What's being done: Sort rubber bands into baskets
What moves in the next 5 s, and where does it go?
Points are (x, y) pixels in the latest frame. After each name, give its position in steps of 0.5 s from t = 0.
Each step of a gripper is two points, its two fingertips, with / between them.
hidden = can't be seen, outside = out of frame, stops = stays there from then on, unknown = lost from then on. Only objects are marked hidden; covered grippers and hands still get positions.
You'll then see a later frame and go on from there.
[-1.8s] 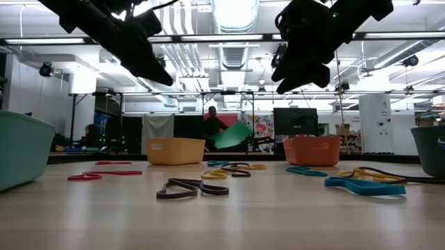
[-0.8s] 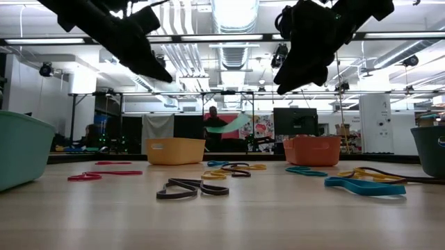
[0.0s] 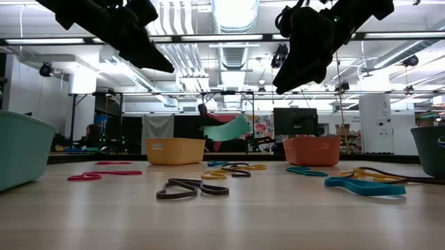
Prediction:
robot's left gripper: (173, 70)/(171, 67) (171, 72)/(169, 69) (172, 79)/(170, 76) (171, 59)/(166, 54) (141, 18)/(134, 12) (123, 19)/(118, 12) (114, 31)/(108, 25) (118, 56)/(114, 50) (119, 56)/(114, 51) (120, 60)/(115, 55) (121, 64)/(116, 59)
robot's right gripper: (274, 85)/(277, 91) (274, 85)/(277, 91) (272, 83)/(274, 88) (268, 70)/(269, 72) (291, 62)/(291, 65) (308, 53)/(306, 57) (331, 62)/(328, 68) (334, 70)/(333, 75) stops

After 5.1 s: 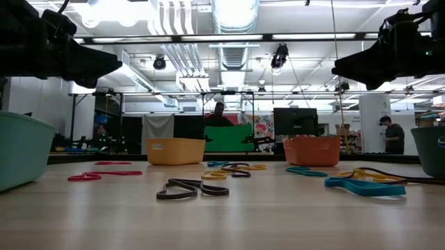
robot's left gripper: (121, 64)/(117, 60) (121, 66)/(117, 61) (121, 66)/(117, 62) (121, 66)/(117, 62) (121, 48)/(116, 40) (120, 35)/(115, 25) (136, 54)/(133, 46) (135, 52)/(130, 42) (136, 91)/(135, 85) (110, 105)/(110, 101) (109, 121)/(110, 119)
robot's right gripper: (334, 71)/(332, 76) (334, 70)/(332, 75) (334, 69)/(332, 74) (334, 69)/(332, 74) (334, 66)/(332, 74) (327, 51)/(326, 60) (311, 63)/(313, 68) (312, 70)/(314, 77) (308, 88)/(310, 92) (317, 88)/(319, 92) (313, 90)/(314, 93)

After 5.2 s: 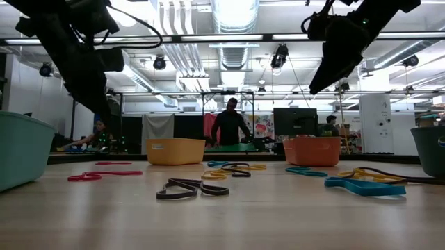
red rubber band: (113, 163) (113, 163) (113, 163) (113, 163) (113, 163) (114, 161) (114, 156) (115, 151) (118, 129) (124, 102) (118, 59)
robot's left gripper: (111, 122)/(111, 121) (117, 120)/(119, 119) (117, 131)/(118, 131) (109, 148)/(110, 149) (105, 158)/(106, 161) (105, 164)/(105, 166) (106, 162)/(106, 162) (114, 138)/(114, 138) (122, 112)/(122, 112) (127, 70)/(127, 70) (119, 29)/(119, 29)
robot's right gripper: (311, 89)/(311, 92) (307, 89)/(309, 90) (307, 89)/(309, 90) (307, 89)/(309, 90) (307, 89)/(309, 90) (308, 89)/(309, 90) (308, 90)/(309, 91) (309, 91)/(310, 92) (308, 91)/(310, 92) (297, 82)/(298, 83) (289, 73)/(289, 76)

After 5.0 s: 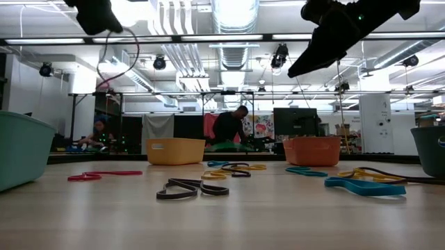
red rubber band: (118, 59) (78, 29) (147, 29) (176, 51) (201, 68) (211, 68) (241, 87) (269, 106) (290, 119) (309, 129) (312, 127)
robot's left gripper: (119, 29)/(119, 29) outside outside (175, 23)/(175, 23) (195, 38)/(195, 38) (198, 37)/(198, 37) (188, 42)/(190, 40) (174, 25)/(176, 21) (171, 24)/(173, 20) stops
robot's right gripper: (289, 73)/(289, 76) (290, 74)/(290, 77) (265, 51)/(264, 57) (233, 21)/(231, 30) (220, 50)/(223, 56) (206, 65)/(208, 66) (229, 71)/(229, 71) (275, 82)/(275, 82) (299, 107)/(299, 107) (315, 114)/(315, 114) (322, 109)/(322, 109)

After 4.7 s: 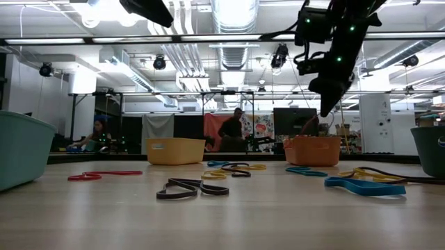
red rubber band: (314, 131) (311, 125) (305, 136) (304, 138) hidden hidden hidden hidden hidden hidden hidden
robot's left gripper: (169, 26)/(171, 23) (169, 26)/(171, 23) (169, 27)/(171, 23) (168, 36)/(169, 33) (168, 36)/(170, 33) (167, 41)/(168, 38) (153, 70)/(151, 65) (178, 78)/(175, 75) (176, 61)/(172, 57) (156, 33)/(151, 27) (150, 17)/(145, 9)
robot's right gripper: (324, 116)/(324, 116) (307, 105)/(307, 105) (299, 118)/(299, 118) (299, 123)/(299, 123) (306, 126)/(311, 125) (292, 103)/(298, 104) (287, 75)/(288, 79) (287, 78)/(288, 81) (262, 105)/(266, 109) (240, 125)/(251, 129) (234, 152)/(246, 153)

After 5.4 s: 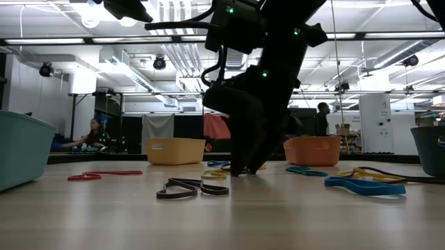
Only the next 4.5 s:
black rubber band: (236, 169) (238, 169) (273, 128) (309, 86) (380, 70) (429, 77) (436, 93) hidden hidden hidden
robot's left gripper: (151, 20)/(146, 14) (152, 21)/(147, 14) (151, 21)/(146, 15) (152, 21)/(146, 15) (152, 21)/(146, 15) (154, 24)/(151, 22) stops
robot's right gripper: (236, 179)/(249, 178) (242, 175)/(243, 175) (252, 122)/(252, 122) (303, 46)/(303, 46) (379, 19)/(379, 19) (442, 32)/(442, 32) outside outside outside outside

